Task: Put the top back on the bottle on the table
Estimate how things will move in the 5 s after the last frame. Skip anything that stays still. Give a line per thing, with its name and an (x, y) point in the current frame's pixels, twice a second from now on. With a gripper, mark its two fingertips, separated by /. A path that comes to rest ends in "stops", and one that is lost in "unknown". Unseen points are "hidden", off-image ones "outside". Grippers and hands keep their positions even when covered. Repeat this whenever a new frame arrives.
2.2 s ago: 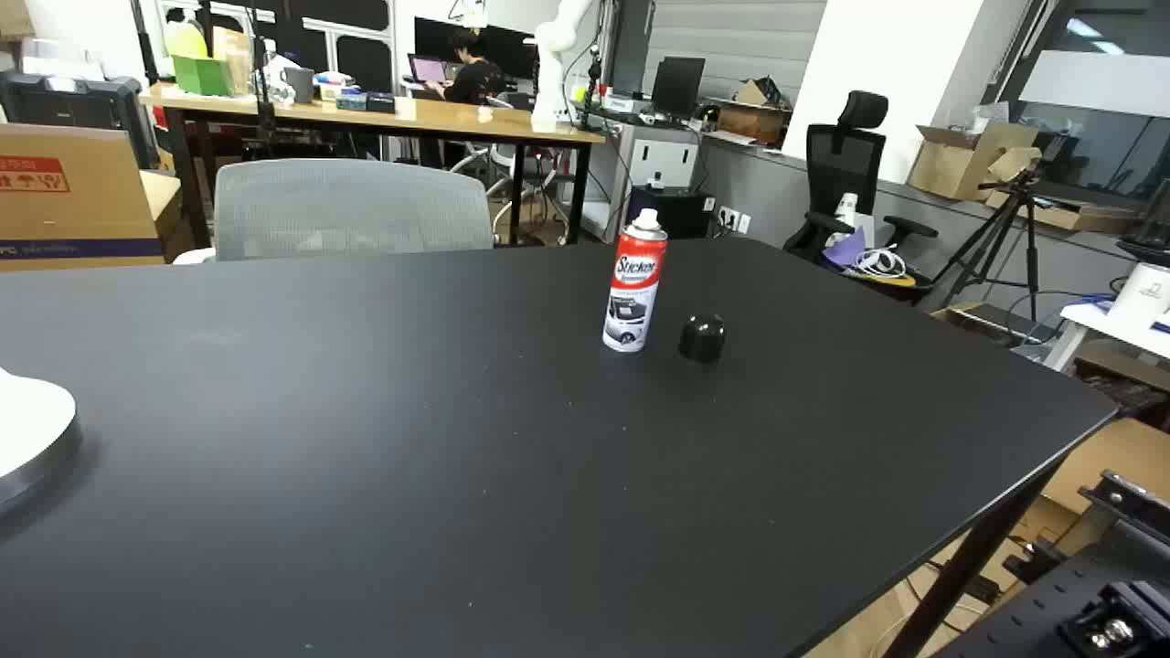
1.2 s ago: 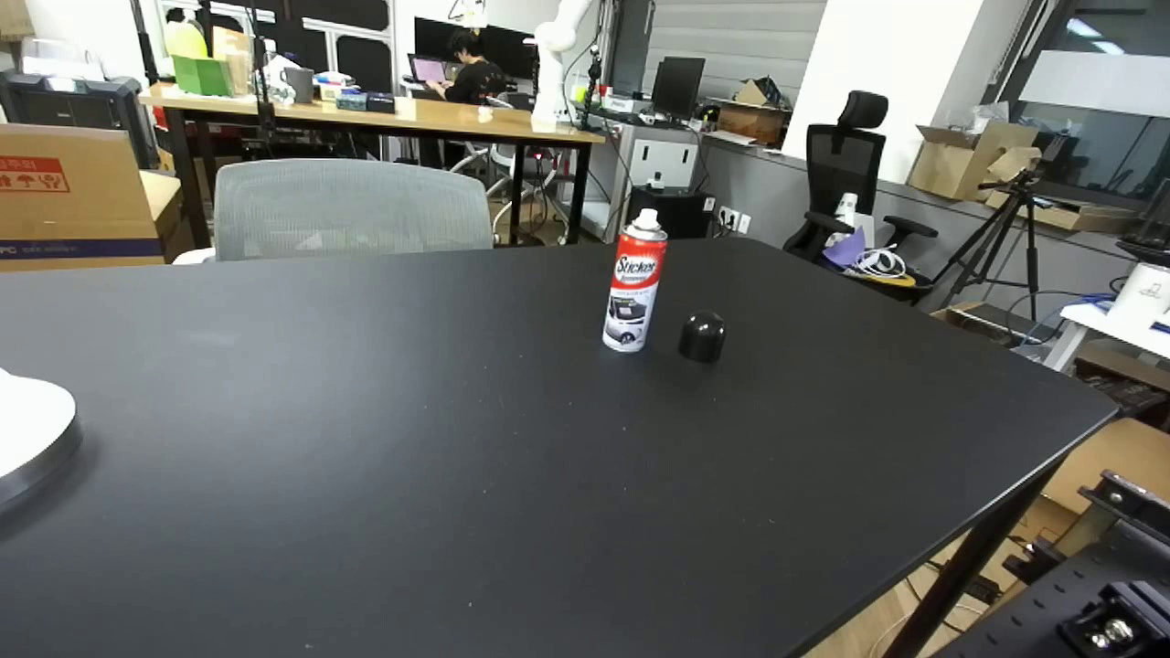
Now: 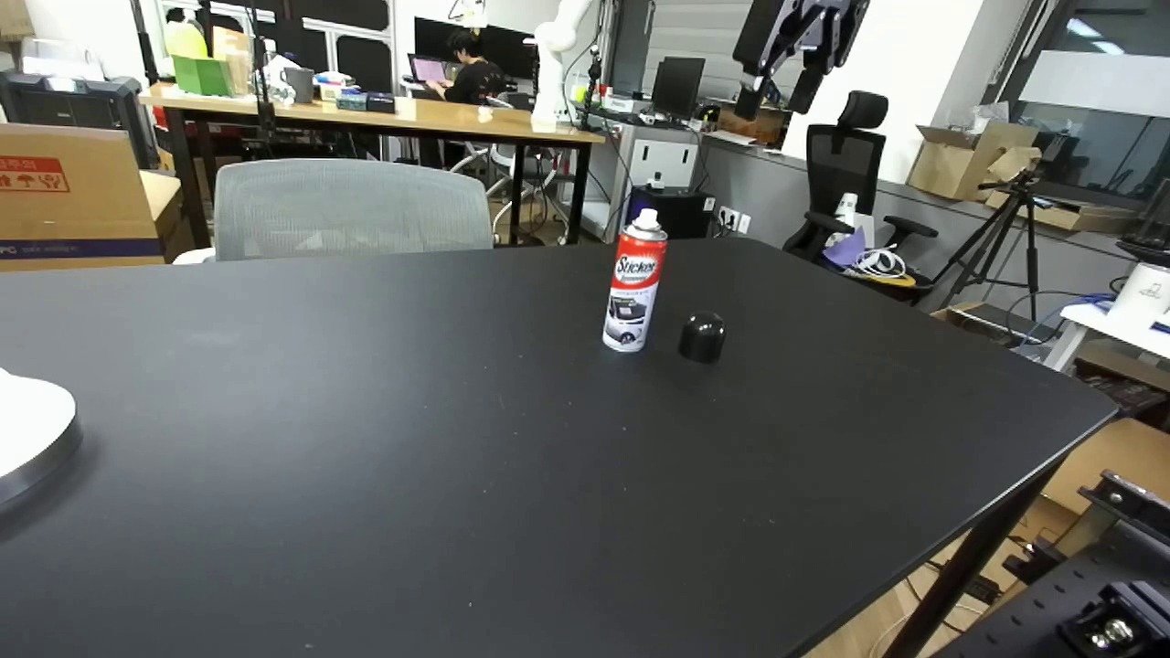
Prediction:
black plastic cap: (702, 338) (702, 338) (702, 338) (702, 338) (702, 338) (702, 338) (702, 338) (700, 329) (703, 292) (712, 223) (703, 175)
gripper: (795, 110)/(748, 117) (800, 156)/(755, 165) (776, 183)/(731, 196) (746, 262)/(705, 281) (725, 291)/(688, 312) (730, 306)/(696, 328) (731, 316)/(697, 338) (714, 323)/(693, 336) (713, 282)/(690, 294) (728, 209)/(702, 218) (718, 159)/(689, 165)

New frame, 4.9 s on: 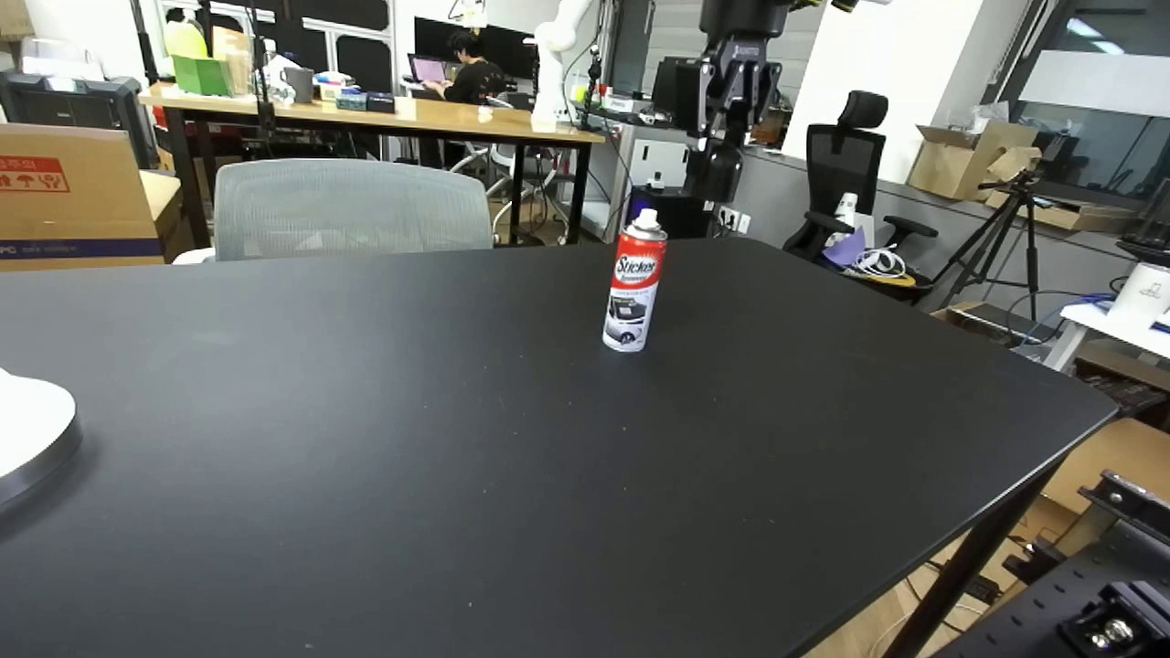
black plastic cap: (713, 177) (675, 167) (665, 179) (656, 192) (648, 203) (645, 202) (642, 201) (646, 199) (651, 205) stops
gripper: (726, 167)/(698, 174) (689, 156)/(660, 161) (663, 177)/(634, 182) (664, 196)/(635, 202) (664, 196)/(635, 202) (656, 194)/(626, 198) (656, 195)/(625, 199) (660, 192)/(630, 195) (667, 200)/(636, 204) stops

